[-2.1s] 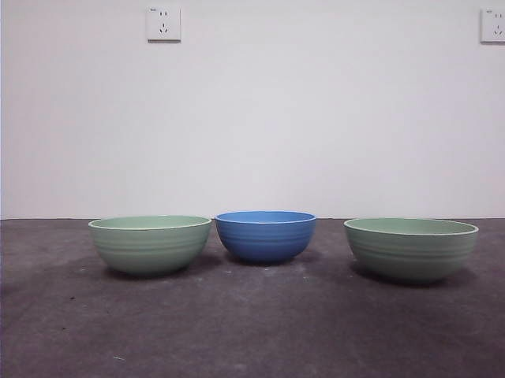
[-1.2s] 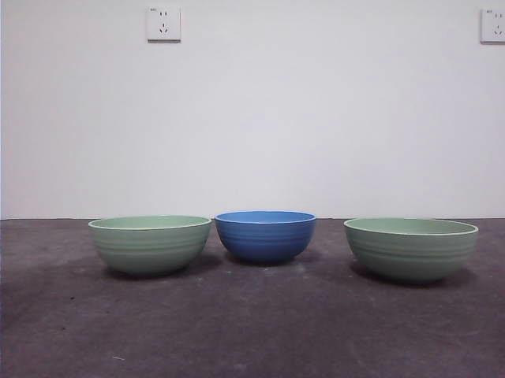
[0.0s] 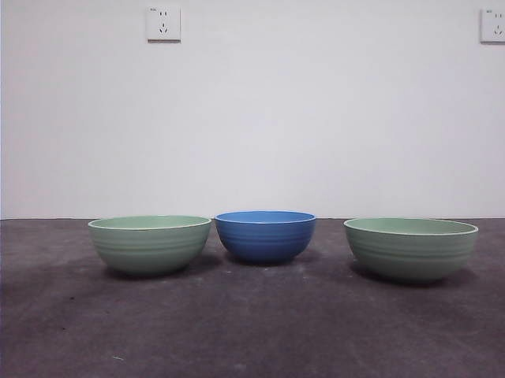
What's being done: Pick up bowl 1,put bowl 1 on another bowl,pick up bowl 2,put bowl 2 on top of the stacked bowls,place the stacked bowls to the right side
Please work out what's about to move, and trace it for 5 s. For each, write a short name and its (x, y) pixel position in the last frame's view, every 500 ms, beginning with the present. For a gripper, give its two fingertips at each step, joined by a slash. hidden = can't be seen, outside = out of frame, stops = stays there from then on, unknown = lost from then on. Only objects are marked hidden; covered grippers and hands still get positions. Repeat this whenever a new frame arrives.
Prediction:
green bowl: (411, 250) (411, 250) (411, 250) (411, 250) (410, 248) (396, 222) (336, 155) (265, 183) (268, 218) (266, 222) (266, 222)
right gripper: outside outside (441, 180)/(503, 197) (436, 211)/(497, 229) (448, 234)/(478, 243) (446, 217)/(457, 219) (386, 145)/(395, 148) (305, 173)/(313, 174) (303, 206)/(317, 207) (275, 204)/(321, 208) outside

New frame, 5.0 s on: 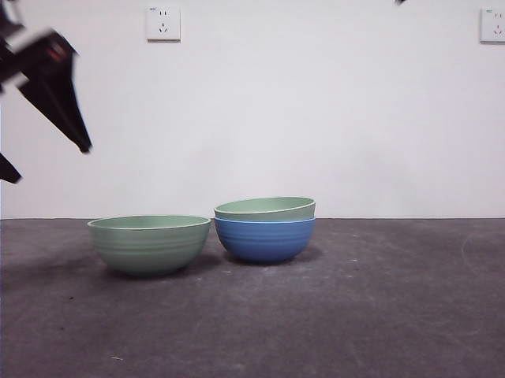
green bowl: (150, 245) (150, 245) (150, 245) (152, 238) (173, 198) (244, 137) (267, 202) (266, 209) stops
left gripper: (18, 180)/(88, 151) (67, 228)/(127, 218) (76, 233)/(104, 230) (92, 228)/(103, 226) (120, 191)/(127, 191) (195, 136)/(201, 137) (216, 196)/(229, 195) (205, 188)/(245, 177) outside outside outside
right gripper: outside outside outside outside outside outside outside outside outside (300, 171)/(347, 183) (291, 217)/(333, 230)

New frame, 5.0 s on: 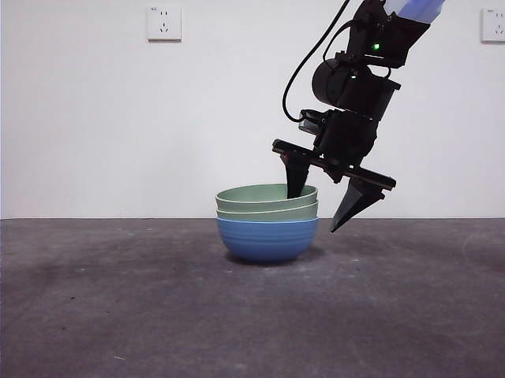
green bowl: (266, 222) (266, 222) (280, 202) (377, 203) (408, 216) (411, 226) (417, 228) stops
green bowl: (266, 209) (265, 207) (279, 189) (375, 191) (406, 204) (411, 214) (417, 214) stops
blue bowl: (266, 236) (266, 236) (280, 217) (378, 217) (409, 230) (412, 241) (417, 243) stops
right gripper: (290, 219)/(332, 232) (300, 220)/(316, 227) (316, 199)/(331, 205) (414, 193)/(434, 197) (445, 205)/(467, 209) (446, 218)/(473, 225) (438, 180)/(488, 194) outside outside outside outside

